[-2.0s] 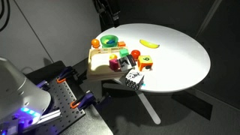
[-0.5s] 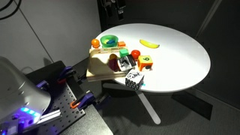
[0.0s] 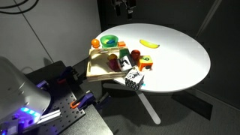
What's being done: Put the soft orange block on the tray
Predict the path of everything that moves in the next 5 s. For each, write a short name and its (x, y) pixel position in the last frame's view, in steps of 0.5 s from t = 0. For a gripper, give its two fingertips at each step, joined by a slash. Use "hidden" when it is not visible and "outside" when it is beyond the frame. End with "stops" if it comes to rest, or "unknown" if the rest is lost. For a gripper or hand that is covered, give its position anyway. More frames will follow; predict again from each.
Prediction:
gripper: (129, 20)/(119, 17) (139, 26)/(128, 22) (149, 34)/(137, 29) (151, 39)/(139, 34) (151, 39)/(140, 34) (151, 42)/(141, 35) (154, 46)/(145, 38) (156, 52)/(148, 44) (151, 53)/(144, 46) (149, 56)/(143, 49) (150, 58)/(144, 52)

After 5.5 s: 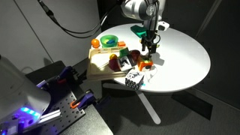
soft orange number block: (145, 63) (145, 63) (145, 63) (145, 63) (145, 64) (146, 65) (147, 65) (148, 59) (146, 52) (138, 50) (129, 50)
gripper: (149, 58)/(144, 52) (150, 59)/(144, 53) (151, 61)/(145, 55) (151, 62)/(145, 56) (151, 64)/(145, 58) (152, 66)/(147, 61) (151, 64)/(148, 61) (153, 58)/(150, 56) (150, 49)/(148, 47) (142, 47)/(140, 45) (133, 47)/(129, 46)

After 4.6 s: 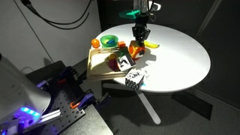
soft orange number block: (136, 50) (128, 50) (124, 53) (121, 53) (117, 53) (113, 54) (111, 55) (112, 56) (109, 57) (105, 58) (106, 58)
wooden tray: (109, 64) (109, 64) (109, 65) (110, 66) (110, 67) (111, 68) stops
black-and-white checkered animal cube: (126, 63) (122, 64) (119, 66) (117, 67) (114, 67) (111, 69) (111, 70) (112, 70) (113, 71) (116, 72) (116, 72)
black-and-white panda cube: (135, 80) (135, 80) (136, 84) (122, 117) hidden hidden hidden hidden hidden hidden hidden
red toy apple: (135, 55) (136, 55) (137, 55) (138, 55) (138, 55) (139, 56) stops
green block: (124, 53) hidden hidden (128, 58) (128, 58) stops
magenta block: (114, 64) (113, 66) (112, 67) (110, 68) (107, 69) (105, 69) (104, 70) stops
yellow toy fruit: (113, 57) (113, 58) hidden hidden hidden hidden hidden hidden hidden (120, 61) (120, 62)
gripper: (141, 47)/(138, 45) (132, 47)/(128, 46) (128, 49)/(125, 48) (125, 50)/(121, 50) (121, 49)/(117, 48) (119, 51)/(112, 49) (117, 52)/(107, 47) (114, 49)/(105, 43) (113, 43)/(104, 37) (112, 37)/(102, 31) (107, 34)/(99, 28)

